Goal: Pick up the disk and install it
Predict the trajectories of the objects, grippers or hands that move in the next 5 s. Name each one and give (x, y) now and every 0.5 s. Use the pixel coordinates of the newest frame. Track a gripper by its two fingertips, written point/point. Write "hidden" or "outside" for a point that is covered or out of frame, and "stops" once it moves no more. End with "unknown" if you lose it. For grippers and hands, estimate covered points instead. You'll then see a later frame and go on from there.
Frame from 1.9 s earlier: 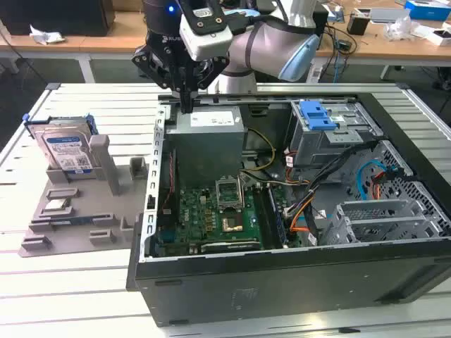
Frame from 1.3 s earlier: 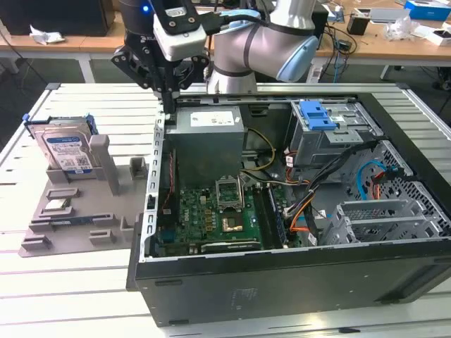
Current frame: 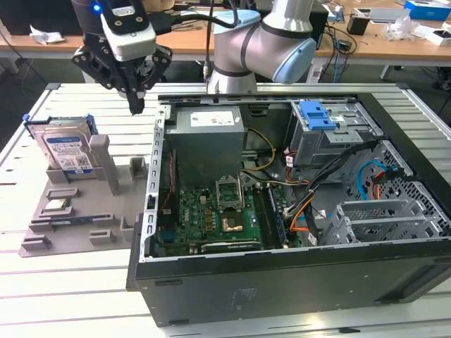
gripper: (136, 110)/(136, 110) (123, 110)/(122, 110) (111, 110)/(111, 110) (98, 110)/(97, 110) (85, 110)/(85, 110) (75, 110)/(75, 110) (66, 110)/(66, 110) (55, 110)/(55, 110) (45, 109)/(45, 109) (35, 108)/(35, 108) (29, 109)/(29, 109)

